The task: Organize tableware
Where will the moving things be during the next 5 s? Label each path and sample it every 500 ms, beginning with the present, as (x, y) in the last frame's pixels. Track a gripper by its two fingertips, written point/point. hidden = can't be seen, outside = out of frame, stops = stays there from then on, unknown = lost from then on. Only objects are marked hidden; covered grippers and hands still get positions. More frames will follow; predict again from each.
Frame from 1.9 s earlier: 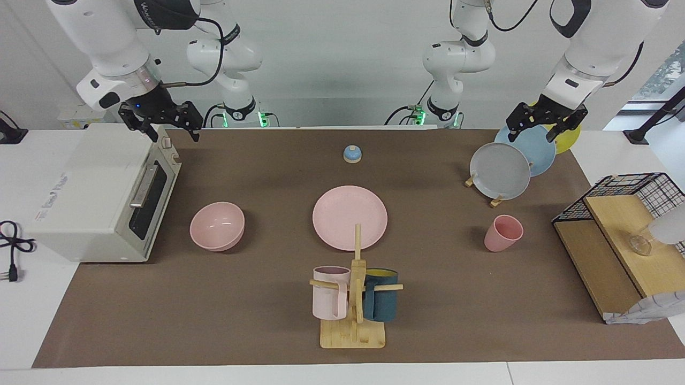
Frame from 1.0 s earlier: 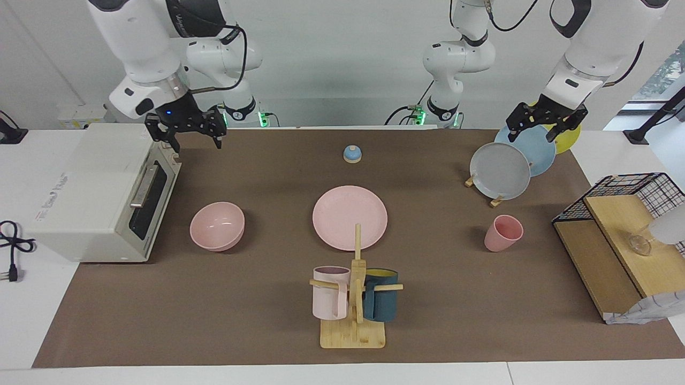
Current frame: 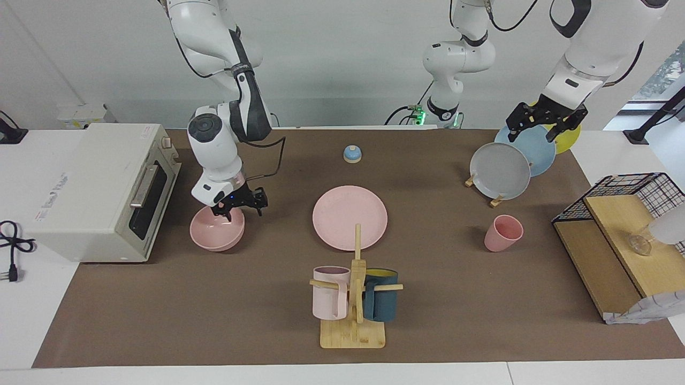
pink bowl: (217, 227) (218, 227) (272, 200) (328, 198) (345, 206) stops
pink cup: (503, 233) (503, 233) (503, 233) (503, 233) (503, 233) (503, 233) (503, 233) (504, 232) (476, 207) (406, 188) (358, 187)
robot's left gripper: (513, 140)/(548, 139) (513, 140)/(548, 139) (513, 140)/(548, 139) (519, 151)/(553, 149) (492, 210)/(522, 207) (480, 229)/(510, 226) (477, 235)/(503, 232) (490, 236)/(492, 236) (478, 203)/(479, 203) (376, 178)/(378, 177) (339, 193)/(340, 192)
robot's right gripper: (231, 220)/(259, 215) (240, 222)/(244, 221) (277, 203)/(278, 203) (366, 193)/(367, 193) (366, 210)/(368, 210) (370, 208)/(371, 208) (367, 207)/(376, 206) (346, 197)/(371, 197) (220, 171)/(259, 170) (156, 145)/(196, 144) (157, 149)/(195, 148)

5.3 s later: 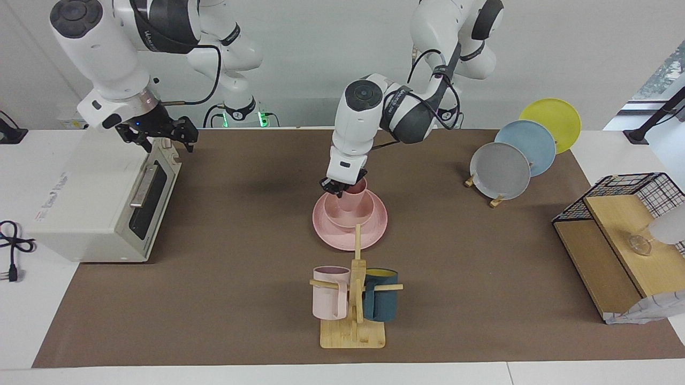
robot's left gripper: (338, 197)/(339, 197) (339, 204)/(340, 203) (338, 207)/(341, 206) (335, 207)/(358, 195) (419, 180)/(447, 166) (511, 150)/(543, 142) (511, 148)/(544, 143) (509, 128)/(542, 123) (511, 134)/(544, 130) stops
robot's right gripper: (151, 150)/(190, 150) (146, 153)/(185, 151) (145, 153)/(184, 150) (145, 153)/(184, 151) (141, 150)/(181, 148) (140, 141)/(179, 139) stops

